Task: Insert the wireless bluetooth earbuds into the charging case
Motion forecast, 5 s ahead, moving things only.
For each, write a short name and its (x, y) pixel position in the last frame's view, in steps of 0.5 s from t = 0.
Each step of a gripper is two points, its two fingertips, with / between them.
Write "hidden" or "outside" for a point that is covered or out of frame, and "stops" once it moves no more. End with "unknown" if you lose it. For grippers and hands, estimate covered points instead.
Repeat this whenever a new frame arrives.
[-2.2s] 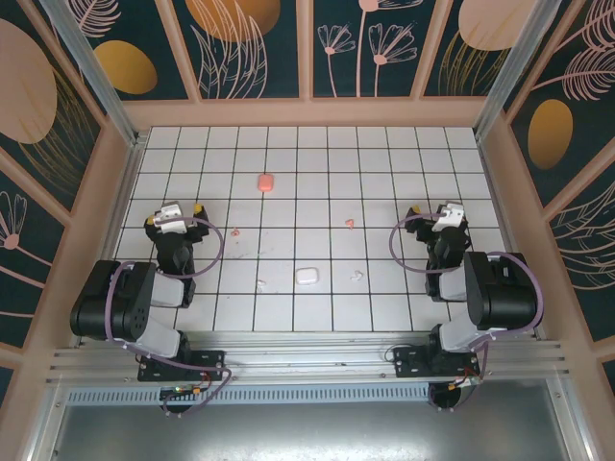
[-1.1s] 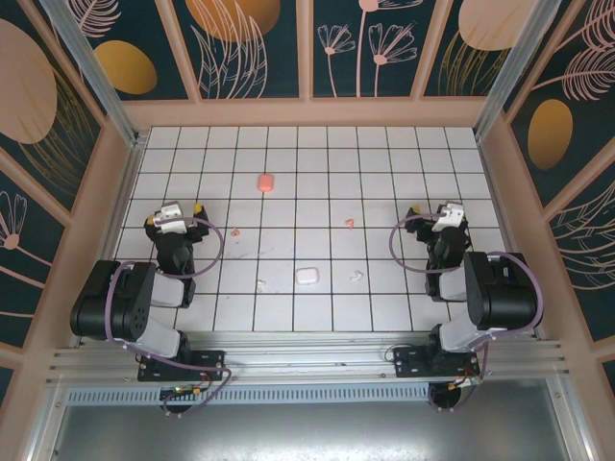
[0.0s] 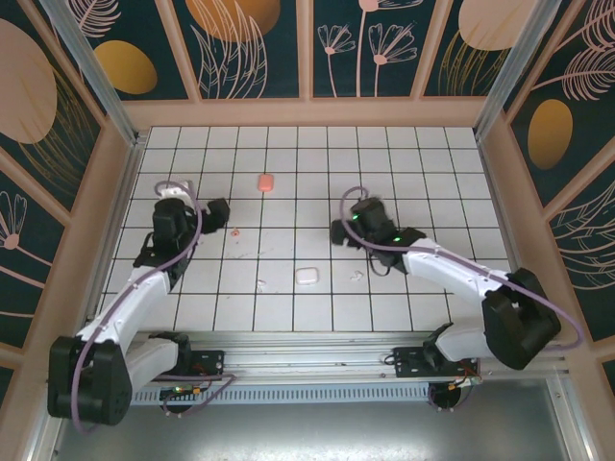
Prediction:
white charging case: (307, 276) hidden hidden hidden hidden hidden hidden hidden (310, 192) (306, 187) (300, 180)
robot's left gripper: (194, 207)/(221, 201) (214, 247)/(237, 240) (222, 250)/(244, 244) (222, 241)/(250, 236) (239, 233)/(259, 234) (276, 221)/(291, 236) (302, 204)/(312, 217) (313, 197)/(319, 204) (314, 197)/(316, 199) (297, 177)/(298, 179) (296, 174)/(295, 176)
robot's right gripper: (339, 228)/(372, 231) (287, 274)/(321, 271) (293, 281)/(322, 279) (301, 279)/(322, 279) (303, 258)/(322, 261) (301, 208)/(317, 218) (305, 196)/(319, 207) (305, 197)/(318, 209) (307, 188)/(328, 203) (330, 168)/(340, 172) (308, 183)/(314, 182)

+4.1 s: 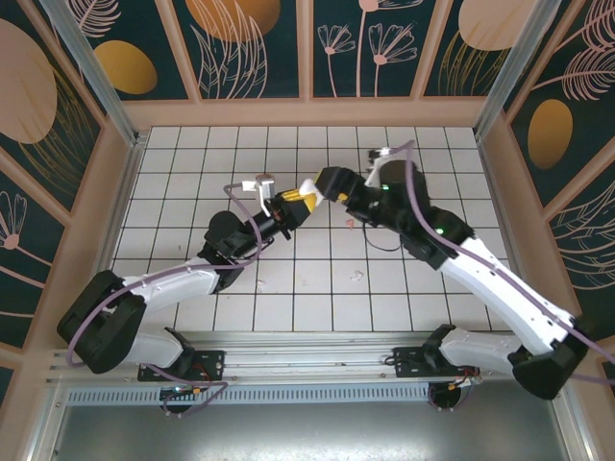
white charging case: (310, 192) (305, 185) (299, 178) (294, 172) (290, 176) (297, 181) (303, 185) (302, 193) (301, 197) (298, 197) (293, 200)
robot's left gripper: (311, 193)/(313, 195) (297, 175)/(297, 177) (296, 174)/(295, 176) (295, 174)/(294, 175) (293, 177)/(293, 182) (269, 163)/(285, 187) (287, 173)/(300, 195) (295, 188)/(298, 200) (298, 193)/(301, 204) (298, 196)/(299, 200) (292, 199)/(293, 204)
robot's right gripper: (318, 178)/(337, 192) (325, 171)/(333, 174) (307, 183)/(312, 182) (303, 180)/(305, 179) (303, 184)/(304, 183) (320, 174)/(321, 172) (319, 190)/(320, 187) (315, 198)/(315, 196) (314, 200)/(315, 198) (313, 202)/(315, 195) (311, 201)/(319, 186)

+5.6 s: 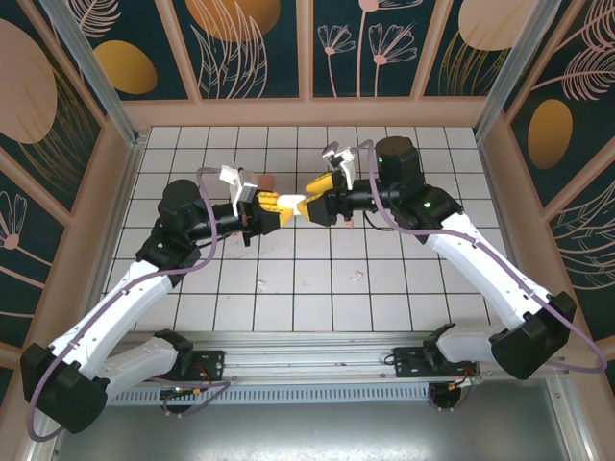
white charging case: (292, 205) (290, 207) (289, 206) (286, 202) (284, 206) (283, 211) (282, 214) stops
robot's left gripper: (289, 204)/(291, 209) (288, 210)/(290, 215) (286, 209)/(289, 214) (283, 204)/(286, 208) (281, 209)/(284, 214) (280, 213)/(283, 217) (279, 217)/(282, 221) (278, 217)/(281, 221) stops
robot's right gripper: (299, 207)/(307, 191) (295, 195)/(306, 182) (295, 194)/(307, 183) (302, 188)/(317, 180) (356, 219)/(369, 224) (365, 270)/(373, 276) (361, 273)/(368, 278) (357, 276)/(364, 282) (356, 272)/(359, 275) (352, 269)/(356, 269) (345, 260)/(354, 259)

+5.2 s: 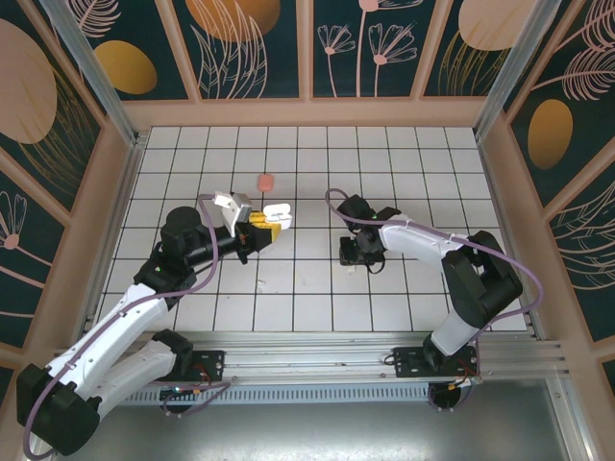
robot's right gripper: (347, 261)/(357, 260) (345, 262)/(360, 265) (348, 268)/(360, 270) (351, 267)/(356, 268) (349, 252)/(352, 252) (337, 218)/(341, 218) (314, 204)/(317, 203) (297, 195)/(301, 194) (292, 204)/(295, 203) (291, 209)/(294, 207) (287, 215)/(295, 211)

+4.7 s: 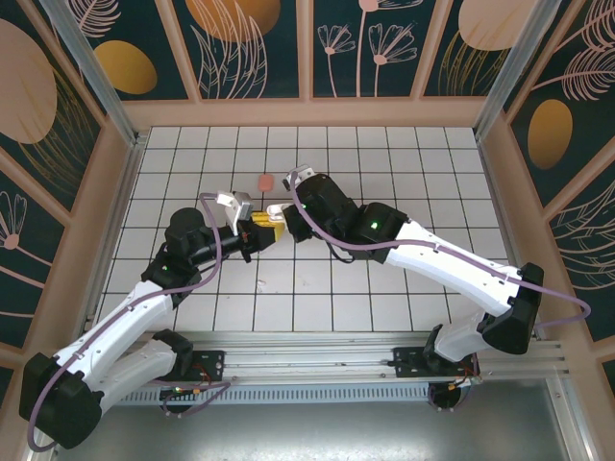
white charging case: (282, 217) (282, 219) (282, 218) (282, 217) (282, 214) (282, 210) (283, 207) (282, 206) (276, 204) (257, 213) (240, 221)
white earbud: hidden hidden hidden hidden hidden hidden (289, 207) (288, 206) (282, 203) (263, 212) (246, 219)
robot's left gripper: (279, 220)/(282, 223) (279, 221)/(282, 225) (279, 220)/(282, 224) (279, 219)/(282, 223) (278, 218)/(281, 222) (278, 215)/(281, 219) (280, 211)/(283, 215) (280, 208)/(283, 213) (273, 207)/(277, 212) (252, 216)/(256, 221) (239, 226)/(243, 230)
robot's right gripper: (290, 211)/(294, 209) (285, 216)/(295, 211) (284, 214)/(297, 209) (282, 214)/(296, 208) (284, 209)/(300, 204) (306, 185)/(318, 184) (302, 190)/(313, 189) (299, 196)/(307, 195) (309, 214)/(315, 213) (316, 244)/(320, 245) (262, 274)/(272, 276)

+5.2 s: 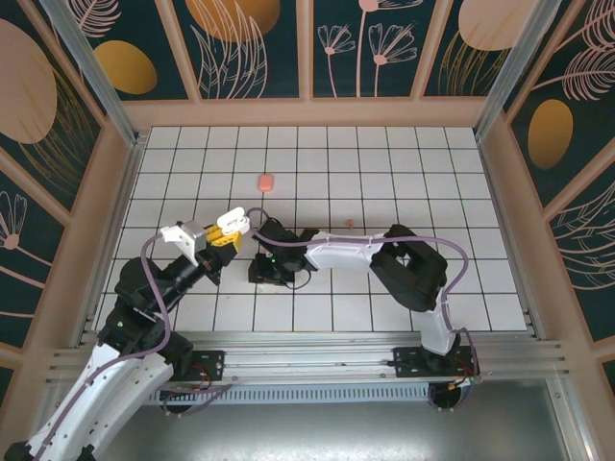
white charging case: (234, 223) (230, 224) (228, 225) (227, 226) (229, 224) (238, 219) (247, 215) (254, 212) (255, 214) (263, 218) (270, 220)
white earbud: (240, 221) (236, 222) (235, 223) (233, 224) (236, 222) (244, 217) (253, 213) (260, 210) (261, 212) (270, 217) (277, 219)
white earbud: (261, 284) (261, 284) hidden hidden hidden hidden hidden hidden (350, 267) stops
robot's left gripper: (232, 227)/(237, 231) (229, 229)/(233, 233) (226, 229)/(231, 233) (225, 231)/(230, 235) (226, 231)/(231, 235) (240, 222)/(244, 226) (249, 219)/(253, 223) (252, 217)/(256, 221) (253, 219)/(257, 222) (261, 223)/(265, 226) (268, 224)/(272, 228)
robot's right gripper: (254, 279)/(265, 281) (255, 276)/(266, 277) (256, 284)/(269, 285) (259, 284)/(268, 284) (264, 282)/(269, 282) (319, 273)/(323, 273) (346, 269)/(352, 266) (344, 268)/(355, 265) (342, 259)/(356, 259) (342, 260)/(357, 262) (344, 262)/(358, 264)

